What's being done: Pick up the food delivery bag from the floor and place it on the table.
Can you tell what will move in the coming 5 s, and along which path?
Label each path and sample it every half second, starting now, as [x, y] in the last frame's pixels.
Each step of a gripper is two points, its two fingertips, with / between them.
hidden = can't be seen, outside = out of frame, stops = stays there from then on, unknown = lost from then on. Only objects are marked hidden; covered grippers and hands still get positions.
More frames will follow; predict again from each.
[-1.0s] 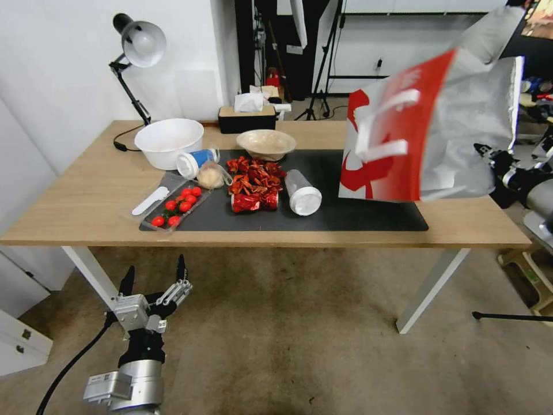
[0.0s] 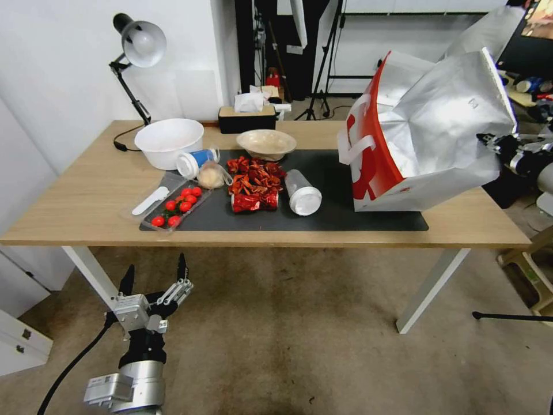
red and white delivery bag: [424, 135] [424, 136] [420, 136] [414, 136] [411, 139] [408, 141] stops
robot's left gripper: [135, 265]/[183, 254] [136, 266]/[184, 255] [136, 266]/[183, 255] [135, 267]/[184, 256] [132, 269]/[181, 257] [130, 265]/[180, 254] [117, 254]/[171, 242] [125, 251]/[178, 242] [149, 255]/[198, 251] [159, 260]/[206, 258] [160, 262]/[206, 261]
robot's right gripper: [481, 136]/[481, 136] [481, 139]/[481, 139] [474, 141]/[472, 139] [488, 129]/[469, 116] [496, 120]/[462, 106] [502, 116]/[467, 103] [480, 122]/[437, 122] [462, 178]/[412, 185] [450, 241]/[404, 246] [440, 252]/[396, 255] [439, 253]/[396, 255]

